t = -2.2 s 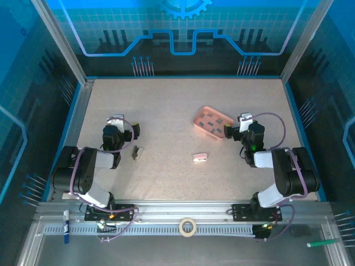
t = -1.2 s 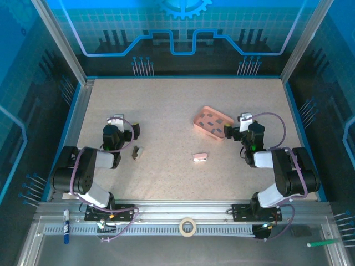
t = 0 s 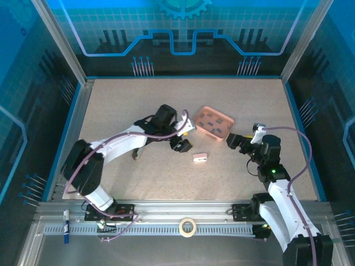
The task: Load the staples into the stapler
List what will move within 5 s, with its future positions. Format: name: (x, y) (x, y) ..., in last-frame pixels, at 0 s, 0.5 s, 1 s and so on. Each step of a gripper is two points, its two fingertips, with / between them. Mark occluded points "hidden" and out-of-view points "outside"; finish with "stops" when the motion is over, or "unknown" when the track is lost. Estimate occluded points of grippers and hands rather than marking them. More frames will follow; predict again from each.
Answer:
pink mini stapler: (200, 157) (200, 157) hidden (197, 158) (197, 154) (197, 150) (198, 148) (199, 146) stops
robot's left gripper: (187, 135)/(191, 146) (205, 150)/(205, 162) (205, 153)/(205, 163) (203, 155)/(204, 158) (197, 150)/(197, 153) (198, 147)/(198, 151) (199, 145)/(199, 149) (199, 141)/(199, 145) (197, 143)/(197, 147) (197, 143)/(197, 147) (199, 138)/(199, 142)
robot's right gripper: (230, 134)/(245, 136) (230, 138)/(245, 142) (231, 143)/(245, 147) (229, 144)/(242, 148) (209, 143)/(219, 143) (202, 148)/(210, 147) (204, 148)/(212, 148) (206, 152)/(214, 152) (207, 147)/(215, 145) (202, 145)/(208, 144) (199, 149)/(205, 150)

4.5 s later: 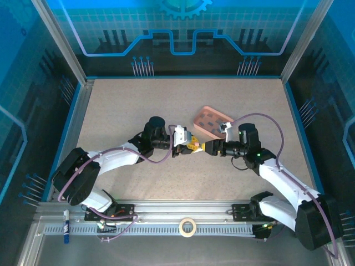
pink mini stapler: (197, 147) (197, 144) (197, 143) (197, 143) (197, 144) (197, 144) (196, 144) (192, 144) (183, 146) (176, 149) (176, 148)
robot's left gripper: (197, 143)/(197, 147) (199, 138)/(199, 142) (200, 136)/(200, 140) (199, 136)/(199, 140) (200, 139)/(200, 143) (200, 139)/(200, 143) (193, 125)/(196, 140) (169, 119)/(182, 129) (141, 125)/(159, 127) (135, 126)/(153, 126) (135, 127)/(153, 127)
robot's right gripper: (202, 145)/(209, 144) (199, 149)/(205, 150) (198, 149)/(205, 148) (205, 148)/(213, 142) (198, 152)/(202, 141) (194, 149)/(195, 141) (195, 143)/(196, 140) (192, 146)/(195, 145) (177, 146)/(180, 146) (174, 148)/(179, 148) (173, 142)/(182, 142)

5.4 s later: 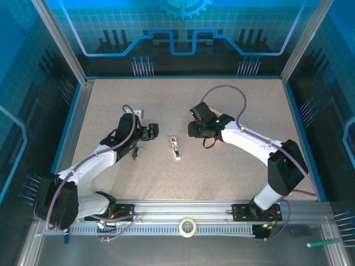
gray-brown mini stapler: (138, 153) (138, 153) (138, 153) (138, 153) (138, 153) (138, 153) (148, 149) (165, 144) (170, 155) stops
robot's left gripper: (137, 127)/(154, 127) (130, 143)/(147, 141) (127, 145)/(145, 142) (129, 149)/(145, 146) (131, 156)/(145, 154) (135, 155)/(142, 155) (140, 148)/(146, 148) (163, 145)/(166, 149) (170, 155)/(170, 162) (171, 157)/(170, 164) (172, 145)/(172, 159)
robot's right gripper: (192, 130)/(201, 130) (176, 150)/(184, 150) (174, 156)/(181, 156) (171, 156)/(179, 156) (173, 148)/(181, 148) (176, 148)/(183, 148) (181, 145)/(189, 144) (187, 148)/(192, 136) (180, 159)/(179, 147) (174, 160)/(173, 153) (177, 157)/(177, 153)

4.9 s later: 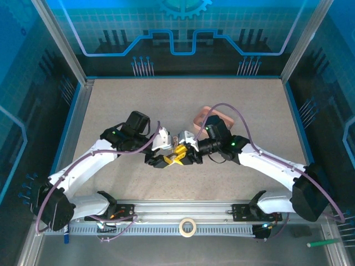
robot's left gripper: (172, 149)/(172, 162) (167, 141)/(170, 154) (169, 140)/(171, 152) (171, 143)/(172, 152) (173, 150)/(174, 155) (175, 155)/(175, 160) (175, 156)/(175, 161) (175, 156)/(175, 161) (176, 156)/(175, 161) (177, 151)/(176, 161) (177, 153)/(176, 161)
robot's right gripper: (175, 159)/(175, 155) (180, 146)/(182, 144) (180, 146)/(183, 145) (175, 145)/(178, 145) (180, 153)/(185, 145) (181, 162)/(182, 151) (179, 160)/(180, 153) (180, 161)/(180, 153) (180, 160)/(180, 155) stops

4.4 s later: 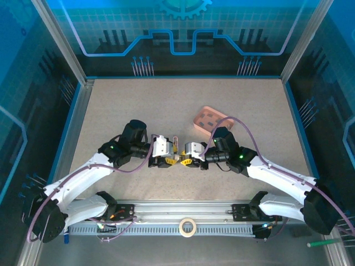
gray-brown mini stapler: (176, 157) (176, 156) (176, 156) (177, 156) (177, 156) (177, 155) (177, 155) (177, 155) (179, 153) (183, 149) (187, 146)
robot's left gripper: (177, 151)/(176, 161) (177, 152)/(176, 161) (177, 153)/(176, 160) (176, 154)/(176, 158) (176, 154)/(176, 158) (176, 154)/(176, 158) (176, 151)/(176, 155) (176, 151)/(176, 155) (177, 151)/(177, 155) (176, 142)/(177, 157) (159, 121)/(172, 137)
robot's right gripper: (183, 160)/(183, 156) (183, 160)/(183, 156) (182, 159)/(182, 155) (182, 160)/(183, 150) (183, 156)/(185, 148) (184, 157)/(186, 152) (177, 163)/(180, 157) (183, 160)/(186, 150) (174, 160)/(175, 152) (176, 156)/(176, 152) (188, 145)/(191, 144)

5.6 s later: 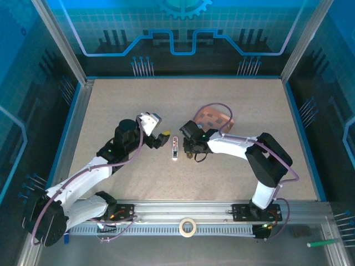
pink tray of staples: (214, 123) (214, 123) (214, 123) (214, 124) (214, 128) (214, 133) (214, 136) (214, 137) (215, 137) (222, 143) (224, 145)
robot's right gripper: (188, 147)/(192, 147) (185, 147)/(193, 147) (191, 135)/(202, 136) (213, 124)/(221, 125) (216, 132)/(222, 133) (218, 142)/(223, 143) (211, 143)/(220, 143) (207, 148)/(215, 147) (209, 152)/(214, 151) (211, 155)/(213, 155) (214, 147)/(221, 147)

